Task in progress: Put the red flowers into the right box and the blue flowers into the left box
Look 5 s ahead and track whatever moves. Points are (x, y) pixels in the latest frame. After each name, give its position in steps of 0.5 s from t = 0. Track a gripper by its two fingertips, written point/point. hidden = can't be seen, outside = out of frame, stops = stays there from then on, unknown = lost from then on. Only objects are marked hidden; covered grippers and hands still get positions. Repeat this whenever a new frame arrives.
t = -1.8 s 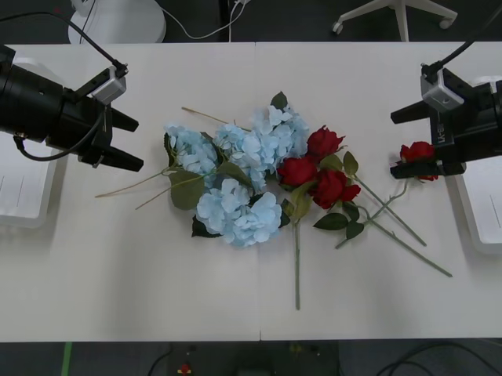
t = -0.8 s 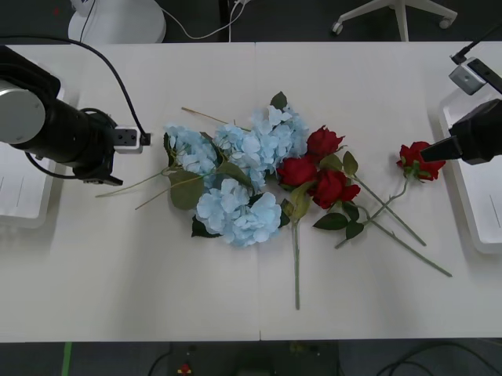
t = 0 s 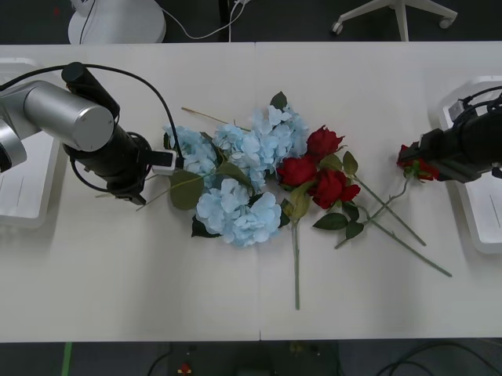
blue hydrangea: (179, 163) (179, 163) (180, 174) (184, 151) (152, 97) (50, 51) (4, 61) hidden (2, 123) (2, 129) (4, 133)
red rose: (402, 184) (402, 184) (402, 184) (402, 184) (401, 184) (408, 169) (467, 106) (497, 87) (499, 117) (499, 129) hidden
robot's left gripper: (144, 200)/(150, 162) (148, 198)/(151, 167) (150, 181)/(150, 181) (155, 154)/(155, 154) (127, 125)/(127, 124) (33, 89)/(33, 89) outside outside outside outside (30, 126)/outside
robot's right gripper: (403, 159)/(437, 176) (385, 169)/(419, 186) (378, 180)/(411, 197) (377, 183)/(409, 199) (393, 190)/(399, 193) (395, 185)/(395, 185) (476, 115)/(476, 115) outside outside outside (433, 136)/(469, 116)

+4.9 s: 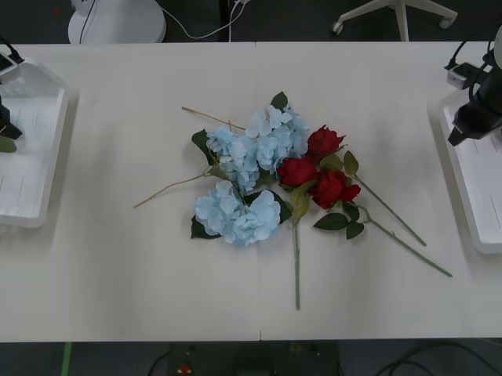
blue hydrangea: (220, 161) (220, 161) (220, 161) (220, 161) (220, 161) (220, 161) (221, 160) (204, 141) (115, 55) (22, 43) (2, 88)
red rose: (347, 168) (347, 168) (347, 168) (347, 168) (347, 168) (351, 164) (379, 144) (413, 120) hidden hidden hidden
robot's left gripper: (17, 132)/outside (83, 129)/(77, 89) (139, 174)/(138, 137) (179, 192)/(185, 153) (190, 208)/(186, 171) (193, 202)/(188, 179) (183, 192)/(183, 191) (190, 175)/(190, 175) (105, 105)/(105, 104) outside outside
robot's right gripper: (453, 140)/(490, 118) (385, 161)/(410, 136) (361, 173)/(389, 150) (361, 182)/(389, 159) (357, 186)/(385, 163) (362, 181)/(375, 171) (369, 176)/(369, 176) (451, 127)/(452, 127) outside outside outside

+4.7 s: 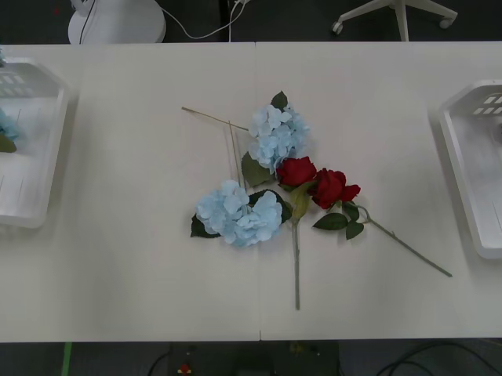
blue hydrangea: (1, 56) (2, 110) (13, 114) (17, 116) stops
red rose: (355, 212) (355, 212) (355, 212) (355, 212) (355, 212) (355, 212) (355, 212) (359, 209) (362, 205) stops
robot's left gripper: outside outside outside outside outside (15, 97)/outside (92, 119)/(60, 97) (84, 145)/(77, 106) (103, 139)/(113, 98) (161, 151)/(186, 124) (216, 149)/(247, 134)
robot's right gripper: outside (500, 153)/outside (450, 119)/(486, 99) (401, 172)/(416, 137) (385, 199)/(407, 170) (356, 212)/(380, 185) (345, 212)/(369, 186) (355, 206)/(365, 195) (361, 201)/(361, 201) (348, 207)/(369, 188) (347, 208)/(369, 188)

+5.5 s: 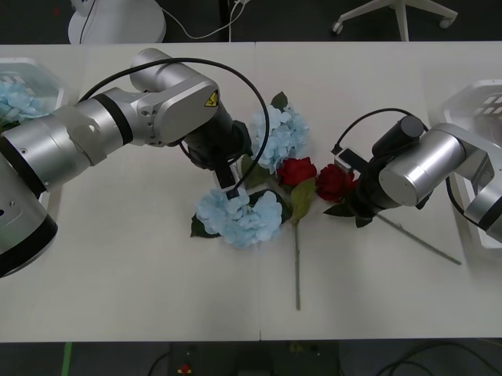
blue hydrangea: (239, 205) (239, 205) (239, 205) (235, 206) (236, 199) (236, 197) (236, 197) (236, 197) (236, 197) (234, 196) (237, 188)
red rose: (362, 204) (369, 205) (417, 153) (491, 64) hidden (500, 121) (491, 128) (485, 132) stops
robot's left gripper: (217, 165)/(249, 152) (217, 172)/(249, 159) (224, 174)/(242, 170) (228, 172)/(228, 172) (224, 152)/(224, 152) (203, 146)/(223, 138) (198, 154)/(236, 139) (211, 162)/(248, 149) (203, 168)/(241, 157) (207, 170)/(224, 165) (223, 175)/(223, 175)
robot's right gripper: (355, 204)/(364, 196) (360, 201)/(360, 200) (414, 152)/(415, 152) outside outside outside outside outside (411, 138)/(446, 134) (386, 161)/(422, 162) (368, 184)/(404, 187)

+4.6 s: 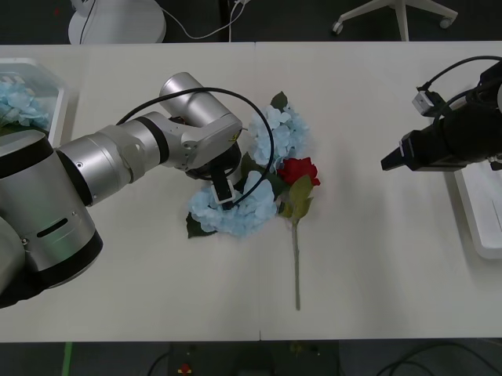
blue hydrangea: (233, 196) (238, 186) (248, 158) (232, 115) (125, 45) (24, 17) hidden hidden hidden hidden hidden
robot's left gripper: (211, 169)/(221, 166) (226, 168)/(226, 168) (227, 131)/(227, 130) (211, 102)/(211, 102) (71, 63)/(71, 63) outside outside outside outside outside (31, 92)/(7, 51)
robot's right gripper: (386, 165)/(422, 166) (360, 187)/(396, 191) (329, 221)/(366, 222) (302, 217)/(341, 218) (282, 220)/(320, 221) (279, 225)/(318, 224) (284, 228)/(317, 226) (301, 229)/(303, 228) (301, 223)/(301, 223) (332, 192)/(333, 192) (427, 114)/(428, 114)

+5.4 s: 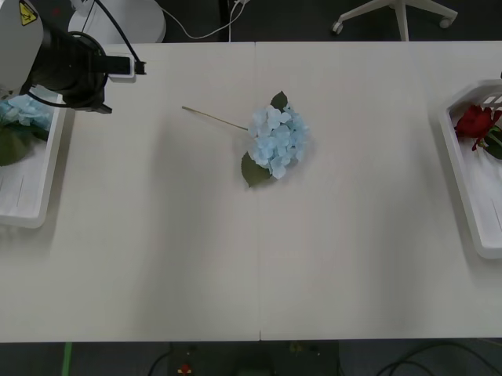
blue hydrangea: (267, 139) (267, 139) (267, 139) (267, 139) (267, 139) (268, 140) (270, 141) (268, 146) (267, 151) (236, 134) (198, 111)
robot's left gripper: (105, 106)/(103, 63) (146, 106)/(149, 68) (178, 132)/(189, 93) (207, 136)/(222, 99) (208, 150)/(229, 117) (240, 153)/(258, 118) (261, 157)/(274, 119) (263, 160)/(269, 143) (266, 158)/(266, 158) (240, 136)/(241, 135) (183, 100)/(184, 100)
robot's right gripper: outside outside outside outside (452, 130)/(466, 104) (414, 168)/(414, 129) (393, 161)/(393, 117) (401, 170)/(399, 126) stops

